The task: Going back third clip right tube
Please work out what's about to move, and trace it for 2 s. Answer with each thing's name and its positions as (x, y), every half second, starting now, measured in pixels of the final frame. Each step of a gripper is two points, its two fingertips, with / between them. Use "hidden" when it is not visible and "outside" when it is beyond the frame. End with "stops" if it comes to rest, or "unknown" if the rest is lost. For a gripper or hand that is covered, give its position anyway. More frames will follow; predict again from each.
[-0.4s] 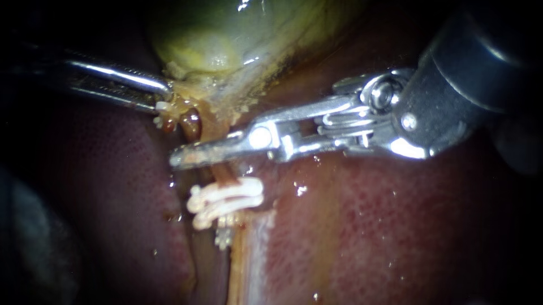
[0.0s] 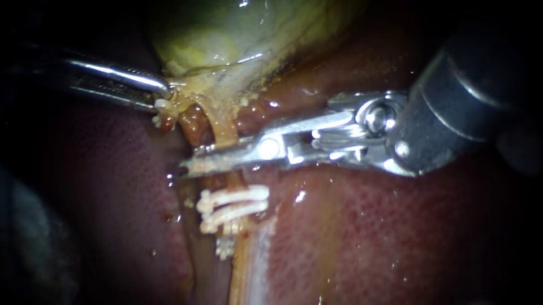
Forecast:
white surgical clip: (214, 163) (222, 154) (220, 154) (233, 161) (248, 170)
green gallbladder with tubes: (247, 47) (246, 47) (244, 46) (255, 54) (260, 60)
left gripper: (174, 90)/(163, 111) (172, 91)/(162, 112) (169, 91)/(160, 113) (187, 97)/(177, 118) (210, 104)/(199, 125)
right gripper: (182, 163)/(182, 172) (241, 132)/(232, 173) (327, 136)/(326, 194) (350, 147)/(351, 206) (350, 147)/(350, 208)

